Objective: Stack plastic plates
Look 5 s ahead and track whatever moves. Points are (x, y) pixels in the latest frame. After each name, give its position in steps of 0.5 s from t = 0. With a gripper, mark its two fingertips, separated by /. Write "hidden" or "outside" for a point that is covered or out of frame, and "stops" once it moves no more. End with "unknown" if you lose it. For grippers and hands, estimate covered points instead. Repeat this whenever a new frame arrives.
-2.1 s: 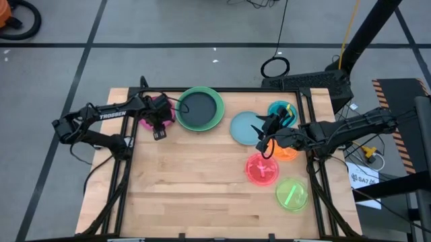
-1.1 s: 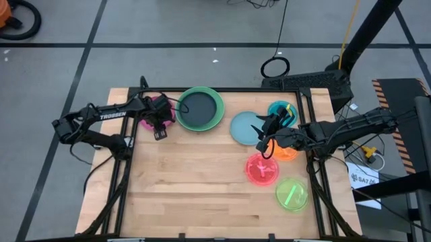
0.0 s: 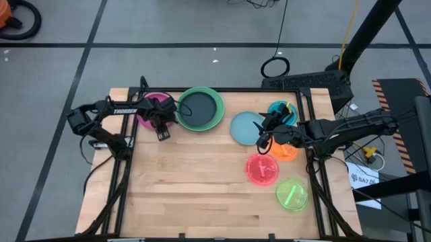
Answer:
magenta plastic plate: (156, 111) (156, 110) (167, 103) (184, 101) (195, 101) (195, 101) (195, 101) (195, 101) (196, 103) (196, 108) (196, 108)
robot's left gripper: (162, 127)/(163, 130) (161, 124)/(161, 124) (166, 118)/(166, 118) (187, 121)/(187, 121) (191, 117)/(191, 117) (189, 113)/(189, 113) (189, 118)/(189, 118) (190, 117)/(190, 118) (191, 120)/(191, 121) stops

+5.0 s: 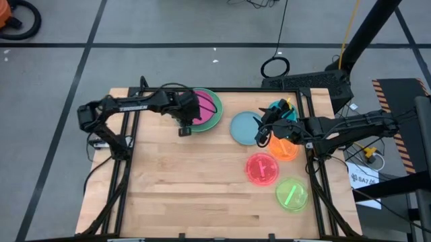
grey-blue plastic plate: (248, 128) (248, 128) (248, 128) (248, 128) (248, 127) (247, 127) (246, 124) (243, 117) (224, 101) (208, 95) (198, 99)
robot's left gripper: (192, 120)/(192, 123) (189, 121)/(189, 124) (177, 113)/(178, 117) (176, 111)/(176, 115) (176, 111)/(176, 115) (177, 108)/(178, 111) (174, 96)/(176, 99) (170, 92)/(172, 96) (169, 91)/(171, 94) (164, 86)/(166, 89) (161, 83)/(163, 86)
robot's right gripper: (254, 116)/(259, 109) (239, 116)/(244, 109) (230, 108)/(234, 101) (225, 117)/(229, 110) (237, 140)/(240, 134) (238, 145)/(240, 139) (235, 137)/(236, 137) (238, 130)/(238, 130) (223, 116)/(223, 116) (208, 111)/(208, 111) (200, 114)/(200, 114)

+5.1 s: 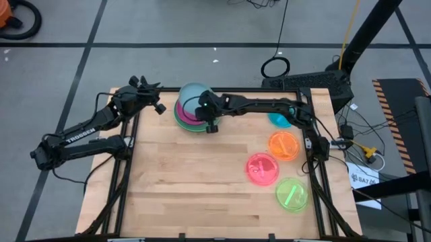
translucent orange plate: (283, 145) (283, 145) (283, 145) (283, 145) (283, 145) (283, 145) (283, 145) (283, 145) (283, 145) (282, 145) (272, 139)
robot's right gripper: (200, 115)/(200, 115) (200, 118)/(200, 118) (200, 118)/(200, 118) (200, 119)/(200, 117) (201, 119)/(201, 112) (205, 119)/(206, 112) (226, 139)/(229, 132) (250, 142)/(254, 136) (270, 146)/(276, 143) (265, 146)/(270, 143) (266, 145)/(266, 145)

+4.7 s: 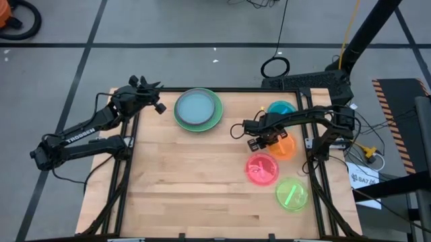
translucent orange plate: (281, 145) (267, 136) (253, 128) (217, 107) (206, 102) (197, 102) (194, 106) (195, 108) stops
robot's right gripper: (264, 146)/(268, 144) (266, 146)/(266, 146) (243, 132)/(243, 132) (218, 120)/(218, 120) (211, 115)/(211, 115) (201, 116)/(201, 116) (205, 115)/(205, 115) stops

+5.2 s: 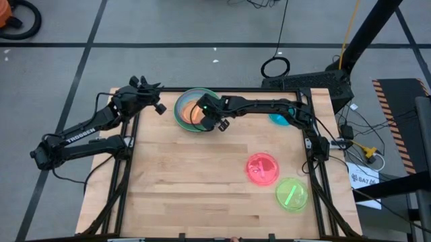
translucent teal plate: (283, 112) (283, 112) (283, 112) (283, 112) (283, 112) (283, 112) (283, 112) (281, 111) (276, 109) (267, 106) (234, 99)
robot's right gripper: (207, 116)/(205, 114) (207, 113)/(204, 107) (209, 106)/(210, 98) (227, 119)/(229, 113) (248, 119)/(250, 114) (265, 118)/(269, 114) (265, 116)/(269, 113) (264, 119)/(268, 116) (267, 117)/(267, 116) (254, 112)/(254, 112) (229, 108)/(229, 108)

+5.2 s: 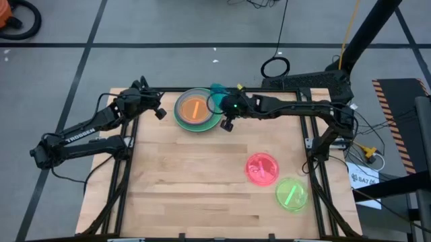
translucent teal plate: (221, 97) (204, 100) (196, 108) (195, 111) (194, 112) (195, 111) stops
robot's left gripper: (162, 90)/(165, 92) (162, 90)/(165, 92) (162, 89)/(165, 92) (163, 90)/(165, 93) (163, 90)/(165, 93) (163, 90)/(165, 93) (163, 90)/(165, 93) (165, 92)/(167, 95) (170, 95)/(172, 98) (171, 95)/(173, 98) (173, 98)/(175, 101)
robot's right gripper: (221, 109)/(221, 108) (208, 112)/(208, 112) (206, 119)/(206, 119) (203, 122)/(203, 122) (203, 121)/(203, 121) (204, 118)/(202, 116) (202, 119)/(200, 113) (207, 116)/(207, 109) (234, 136)/(235, 130) (255, 148)/(259, 143) (272, 160)/(278, 156)

